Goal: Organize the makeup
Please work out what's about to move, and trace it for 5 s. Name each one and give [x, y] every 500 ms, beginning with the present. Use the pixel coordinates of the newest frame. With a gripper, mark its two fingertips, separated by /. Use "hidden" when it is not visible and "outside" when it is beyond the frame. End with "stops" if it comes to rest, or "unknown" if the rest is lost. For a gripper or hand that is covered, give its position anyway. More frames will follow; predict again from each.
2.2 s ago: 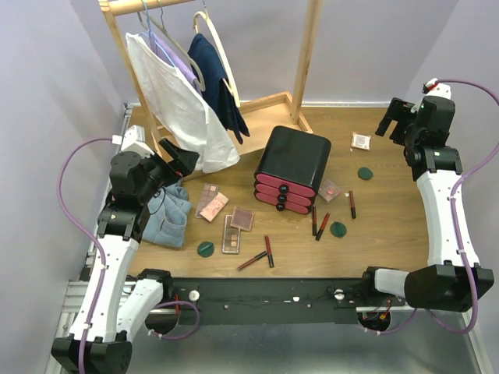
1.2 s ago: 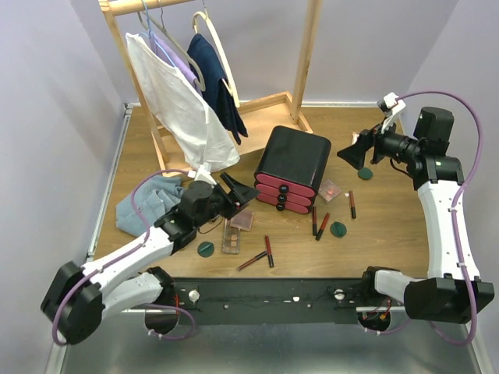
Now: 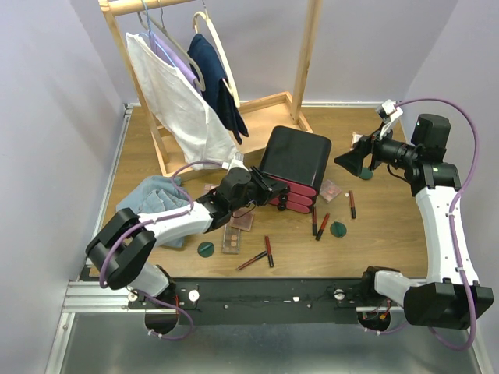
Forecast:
pink drawer with black knob: [289, 174] [285, 187] [285, 190] stops
round dark green powder puff: [365, 173] [365, 173] [365, 173] [365, 173] [365, 173] [363, 169] [359, 160] [350, 154] [317, 169] [288, 187] [275, 187]
robot's left gripper: [282, 189]/[286, 184] [275, 204]/[279, 200] [270, 213]/[280, 202] [251, 209]/[263, 198] [217, 216]/[234, 205] [206, 227]/[224, 216] [197, 237]/[215, 225] [194, 238]/[213, 225] [193, 237]/[210, 223] stops
robot's right gripper: [336, 158]/[352, 145] [335, 160]/[352, 148] [342, 156]/[363, 152] [353, 164]/[362, 167] [367, 169]/[374, 170] [368, 175]/[368, 175] [365, 164]/[365, 164] [360, 152]/[360, 152] [323, 168]/[323, 168] [292, 184]/[292, 184] [281, 182]/[281, 182]

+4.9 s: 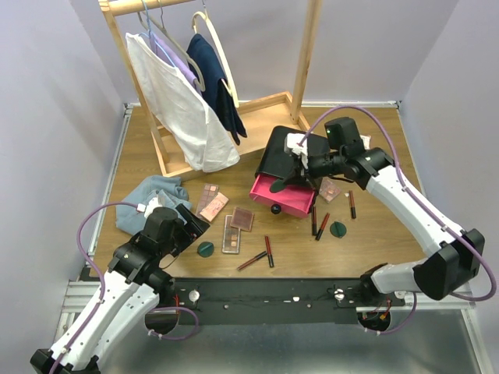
round dark green powder puff: [278, 185] [267, 191] stops
robot's left gripper: [190, 239]/[207, 224] [190, 239]/[207, 224] [191, 243]/[208, 228] [189, 248]/[208, 234] [190, 253]/[210, 239] [190, 254]/[209, 240] [190, 256]/[209, 242] [190, 261]/[209, 249] [195, 265]/[215, 257] [199, 263]/[217, 257] [206, 248]/[219, 243]
robot's right gripper: [283, 182]/[283, 182] [272, 186]/[272, 179] [270, 174]/[277, 152] [325, 131]/[348, 119] [357, 143]/[380, 143] [344, 164]/[364, 161] [336, 171]/[353, 166] [335, 178]/[351, 173] [334, 184]/[350, 179] stops

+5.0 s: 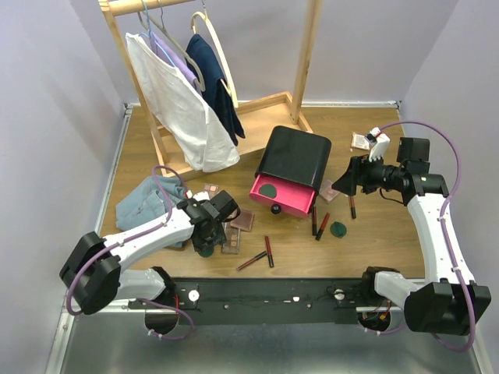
round dark green powder puff: [205, 249] [205, 249] [209, 245] [229, 225] [253, 207] [269, 197] [271, 191] hidden hidden [269, 190] [269, 190]
robot's left gripper: [206, 247]/[219, 243] [206, 251]/[213, 249] [210, 248]/[210, 248] [232, 230]/[232, 230] [260, 210]/[260, 210] [275, 201]/[275, 201] [272, 191]/[272, 191] [268, 191]/[270, 190] [270, 189]/[277, 187] [260, 181]/[277, 178] [241, 196]/[260, 192]
robot's right gripper: [333, 185]/[349, 180] [333, 185]/[349, 180] [333, 185]/[349, 180] [333, 186]/[349, 180] [333, 186]/[349, 180] [334, 186]/[349, 180] [334, 186]/[350, 180] [334, 187]/[350, 180] [334, 188]/[350, 181] [332, 201]/[345, 191] [334, 203]/[344, 199]

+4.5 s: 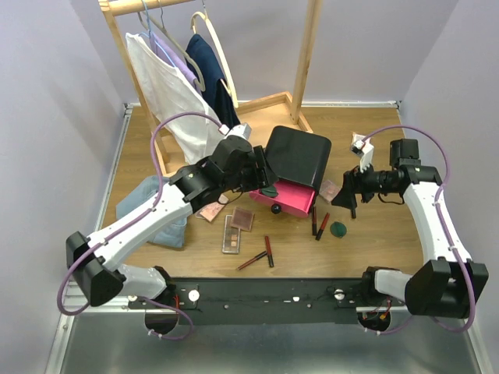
round dark green powder puff: [338, 229] [338, 229] [338, 229] [338, 229] [338, 229] [338, 229] [338, 229] [338, 229] [342, 225] [330, 214] [313, 202]
robot's left gripper: [260, 181]/[277, 178] [241, 196]/[260, 192] [223, 213]/[243, 209] [215, 217]/[236, 212] [201, 212]/[225, 207] [193, 197]/[220, 198] [191, 196]/[218, 196] [191, 201]/[218, 198] [197, 209]/[223, 205] [197, 213]/[222, 208] [198, 214]/[222, 208]
robot's right gripper: [332, 201]/[345, 191] [334, 203]/[344, 199] [335, 206]/[346, 205] [339, 212]/[349, 211] [352, 218]/[355, 205] [342, 236]/[337, 221] [336, 234]/[331, 223] [338, 237]/[336, 234] [344, 233]/[344, 233] [337, 213]/[337, 213] [309, 205]/[309, 205]

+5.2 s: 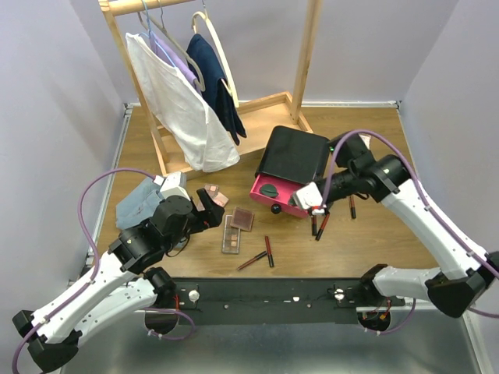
round dark green powder puff: [296, 199] [269, 190] stops
robot's right gripper: [292, 204]/[292, 204] [264, 195]/[264, 195] [264, 193]/[264, 193] [269, 194]/[269, 194] [271, 193]/[270, 182] [267, 192]/[266, 178] [266, 203]/[263, 188] [269, 215]/[265, 200] [272, 232]/[266, 217] [275, 241]/[268, 226] [280, 245]/[273, 231]

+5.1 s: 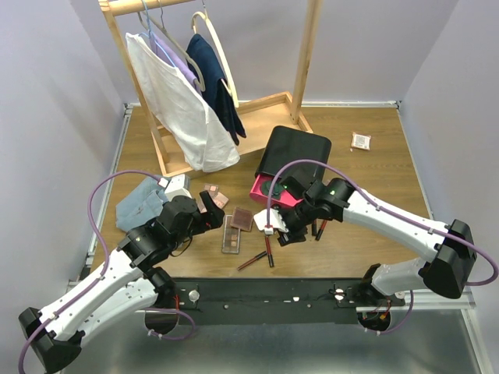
pink drawer with black knob: [283, 192] [284, 189] [291, 172] [293, 171] stops
robot's left gripper: [198, 217]/[222, 211] [197, 218]/[221, 212] [198, 218]/[221, 212] [204, 216]/[228, 212] [222, 209]/[245, 207] [245, 201]/[268, 200] [256, 205]/[280, 207] [215, 200]/[241, 199] [194, 195]/[221, 193] [191, 194]/[218, 192] [178, 202]/[204, 194]
robot's right gripper: [281, 245]/[274, 231] [278, 235]/[275, 223] [278, 207]/[284, 192] [266, 189]/[272, 173] [289, 149]/[301, 140] [318, 136]/[333, 135] [329, 141]/[344, 142] [331, 157]/[346, 152] [332, 166]/[347, 162] [327, 164]/[344, 159] [328, 159]/[346, 152]

